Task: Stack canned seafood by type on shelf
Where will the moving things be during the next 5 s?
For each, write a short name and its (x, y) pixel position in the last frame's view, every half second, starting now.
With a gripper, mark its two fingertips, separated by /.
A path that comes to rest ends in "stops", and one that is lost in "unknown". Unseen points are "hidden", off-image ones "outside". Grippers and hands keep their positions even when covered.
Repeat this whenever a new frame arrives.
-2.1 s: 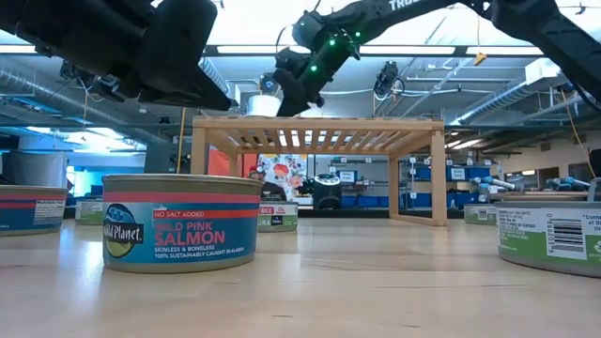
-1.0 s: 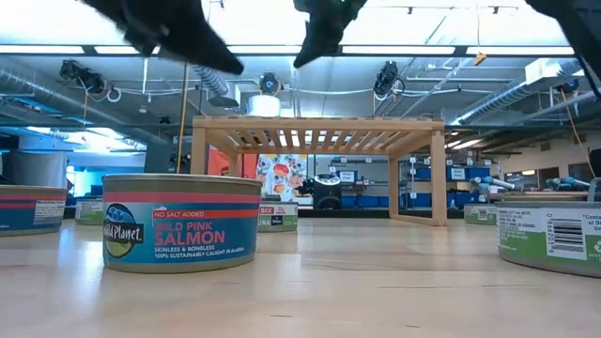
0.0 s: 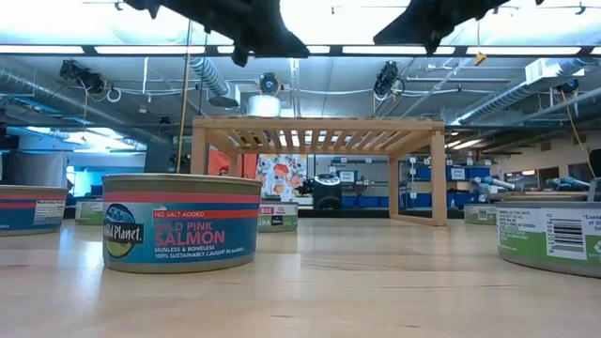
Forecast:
robot's left gripper: (309, 55)/(310, 54) (299, 74)/(300, 74) (264, 104)/(265, 103) (255, 116)/(256, 116) (251, 123)/(252, 123) (251, 123)/(252, 123) (248, 123)/(249, 123) (248, 122)/(249, 122) (266, 85)/(266, 85) (288, 56)/(288, 56) (283, 59)/(283, 59)
robot's right gripper: (374, 40)/(374, 40) (367, 66)/(367, 66) (362, 85)/(362, 85) (353, 64)/(353, 64) (350, 58)/(350, 58) (351, 59)/(351, 60) (351, 59)/(351, 60) (351, 59)/(351, 60) (351, 59)/(351, 59) (350, 55)/(351, 56) (345, 62)/(345, 63)

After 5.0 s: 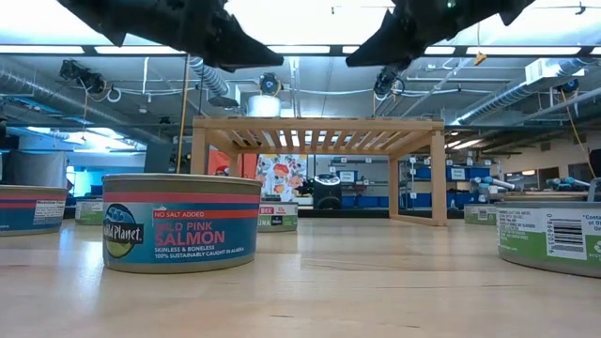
robot's left gripper: (283, 59)/(283, 59) (273, 60)/(272, 60) (243, 57)/(242, 56) (217, 72)/(215, 71) (228, 95)/(226, 95) (239, 107)/(238, 106) (242, 109)/(241, 108) (256, 142)/(255, 142) (257, 134)/(256, 133) (258, 133)/(258, 132) (257, 152)/(257, 152)
robot's right gripper: (345, 62)/(345, 63) (346, 65)/(346, 66) (356, 22)/(356, 23) outside outside outside outside outside/(355, 1) (368, 58)/(368, 58) (370, 61)/(369, 62) (368, 64)/(368, 65)

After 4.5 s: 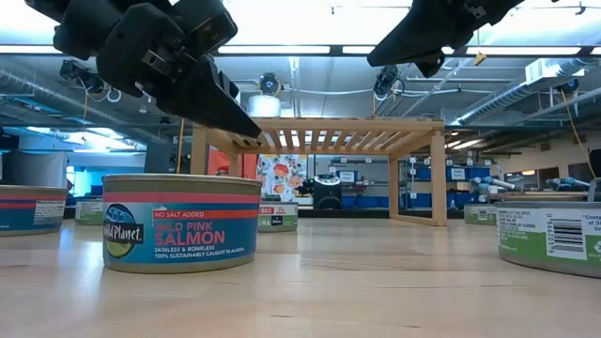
green light tuna can: (270, 217) (270, 217) (270, 217) (270, 217) (275, 217) (280, 217) (291, 194) (304, 175) (323, 164) (339, 156) (343, 153)
robot's left gripper: (258, 133)/(258, 132) (257, 152)/(257, 152) (249, 175)/(249, 175) (248, 173)/(244, 174) (255, 202)/(249, 208) (264, 212)/(263, 214) (276, 179)/(276, 179) (298, 147)/(298, 147) (316, 133)/(316, 133) (329, 118)/(329, 118) (332, 114)/(332, 114)
robot's right gripper: (370, 61)/(369, 62) (368, 64)/(368, 65) (366, 66)/(366, 67) (366, 65)/(366, 67) (366, 65)/(366, 67) (366, 65)/(366, 67) (366, 65)/(366, 67) (366, 65)/(366, 67) (371, 63)/(371, 68) (378, 112)/(375, 97) (353, 140)/(352, 115)

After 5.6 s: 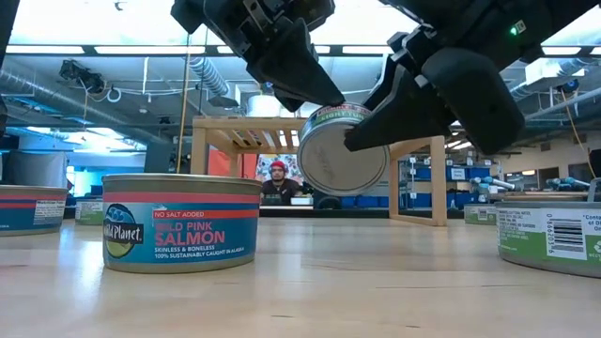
green light tuna can: (344, 150) (345, 150) (348, 150) (346, 125) (348, 47) (367, 59) (378, 100) (386, 122) (384, 130) stops
robot's left gripper: (341, 101)/(341, 101) (341, 84)/(337, 79) (342, 47)/(336, 41) (262, 29)/(253, 20) (230, 51)/(218, 43) (232, 39)/(220, 30) (232, 42)/(220, 33) (231, 44)/(219, 36) (231, 46)/(219, 37) (229, 50)/(217, 42) (225, 65)/(213, 57)
robot's right gripper: (349, 145)/(347, 132) (351, 146)/(349, 132) (356, 145)/(353, 131) (350, 118)/(349, 111) (347, 26)/(347, 22) (365, 58)/(364, 47) (372, 101)/(372, 93) (381, 123)/(380, 115) (379, 130)/(379, 121) (381, 134)/(381, 122) (377, 125)/(375, 114)

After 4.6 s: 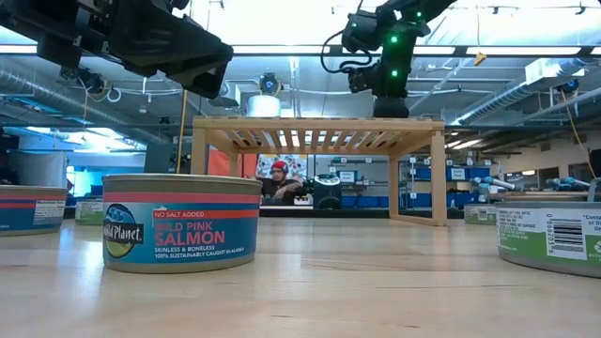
robot's left gripper: (229, 51)/(217, 43) (225, 66)/(213, 58) (225, 66)/(213, 58) (224, 67)/(212, 59) (224, 68)/(212, 60) (227, 69)/(216, 61) stops
robot's right gripper: (380, 134)/(380, 121) (375, 120)/(374, 111) (377, 95)/(377, 94) (406, 63)/(405, 63) outside outside outside outside outside outside outside

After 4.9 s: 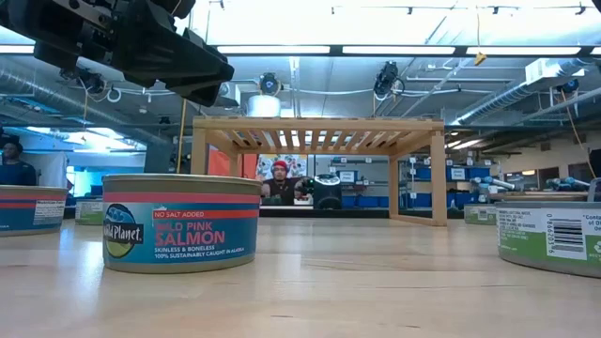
blue pink salmon can: hidden (599, 218) (599, 218) (599, 218) (507, 218) (448, 217) (439, 217) (439, 217) (415, 217) (391, 216) (371, 216)
robot's left gripper: (230, 71)/(219, 64) (231, 71)/(221, 64) (233, 82)/(224, 74) (230, 89)/(221, 82) (233, 91)/(225, 84) (233, 92)/(225, 85) (234, 94)/(227, 87) (235, 94)/(228, 88) (256, 124)/(256, 123) (259, 124)/(256, 118) (269, 111)/(268, 108)
robot's right gripper: outside outside outside/(599, 120) outside (486, 199)/(486, 199) (393, 181)/(393, 181) (389, 176)/(389, 176) (440, 168)/(439, 168) (406, 198)/(406, 198) (362, 138)/(361, 140) (415, 149)/(414, 149)

